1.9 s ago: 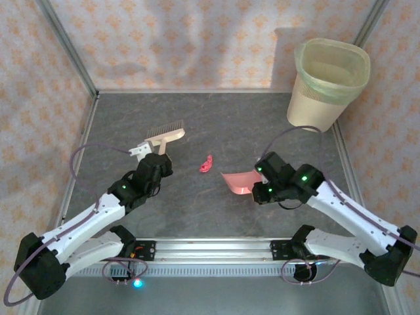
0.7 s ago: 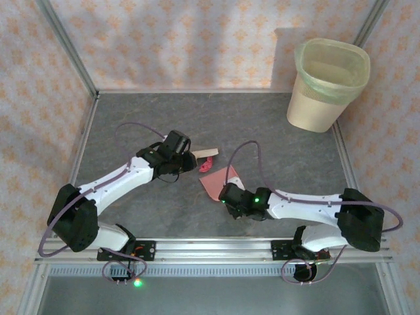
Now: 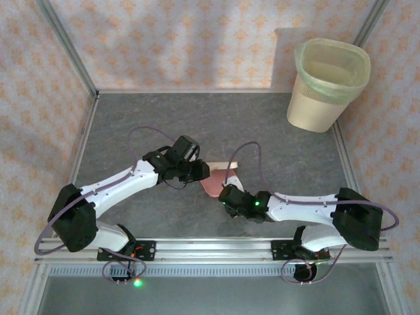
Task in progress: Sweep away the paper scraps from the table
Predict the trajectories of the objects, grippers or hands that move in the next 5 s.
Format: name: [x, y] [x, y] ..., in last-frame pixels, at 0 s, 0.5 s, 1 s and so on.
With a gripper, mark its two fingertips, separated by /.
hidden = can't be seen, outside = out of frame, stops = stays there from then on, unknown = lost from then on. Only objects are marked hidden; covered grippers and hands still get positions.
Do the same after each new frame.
cream hand brush: [214, 167] [213, 168] [201, 164] [208, 170] [197, 166] [176, 158] [168, 154] stops
pink dustpan: [221, 182] [220, 181] [220, 181] [220, 181] [221, 181] [224, 180] [245, 150] [277, 100] [321, 53] [329, 41] [329, 36]
crumpled red paper scrap: hidden [211, 172] [211, 173] [215, 177] [220, 179] [223, 178] [242, 151] [272, 108] [318, 63] hidden hidden
robot's left gripper: [203, 175]/[208, 174] [200, 175]/[205, 174] [190, 173]/[195, 172] [199, 182]/[204, 181] [181, 168]/[185, 167] [166, 167]/[170, 166] stops
robot's right gripper: [231, 201]/[234, 199] [231, 201]/[234, 199] [231, 201]/[234, 199] [231, 201]/[234, 199] [231, 201]/[234, 199] [233, 200]/[236, 198] [238, 184]/[241, 183] [272, 130]/[276, 131] [311, 81]/[314, 83] [321, 59]/[322, 63] [322, 50]/[323, 54]

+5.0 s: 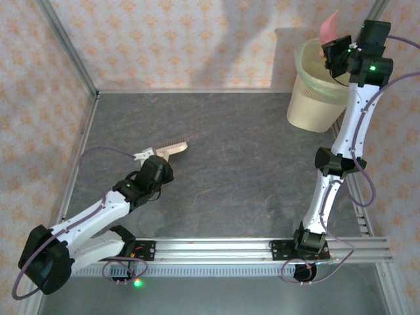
cream hand brush: [169, 152] [169, 154] [169, 154] [170, 155] [170, 152] [170, 148] [171, 146] [171, 146] [172, 153] [180, 155] [184, 156]
pink dustpan: [329, 36] [322, 48] [324, 49] [325, 47] [325, 46] [315, 78] [298, 131] [279, 170] [253, 160] [244, 154] [240, 153]
robot's left gripper: [163, 168]/[167, 167] [164, 169]/[168, 168] [164, 170]/[168, 168] [164, 170]/[168, 168] [164, 169]/[169, 167] [162, 164]/[167, 162] [165, 164]/[169, 162] [164, 166]/[168, 164] [164, 169]/[168, 167] [175, 167]/[180, 166] [174, 167]/[185, 166]
robot's right gripper: [322, 50]/[322, 54] [317, 59]/[317, 63] [322, 55]/[321, 59] [324, 54]/[323, 58] [324, 66]/[326, 69] [305, 73]/[307, 76] [276, 114]/[279, 116] [285, 196]/[288, 198] [256, 179]/[259, 179] [246, 168]/[249, 167] [241, 169]/[245, 169]

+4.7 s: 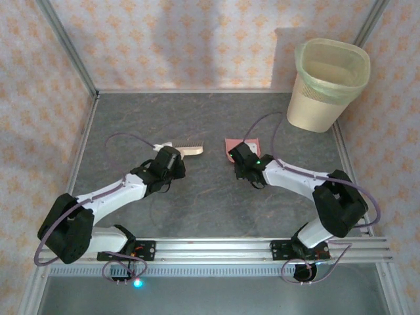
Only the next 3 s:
robot's left gripper: [176, 166]/[181, 165] [171, 167]/[188, 164] [139, 158]/[162, 148] [100, 138]/[125, 123] [97, 156]/[120, 144] [117, 153]/[140, 146] [120, 151]/[143, 147]
robot's right gripper: [244, 168]/[248, 168] [240, 169]/[243, 169] [241, 163]/[261, 165] [304, 144]/[322, 161] [303, 153]/[324, 166] [293, 147]/[315, 156] [288, 140]/[309, 147]

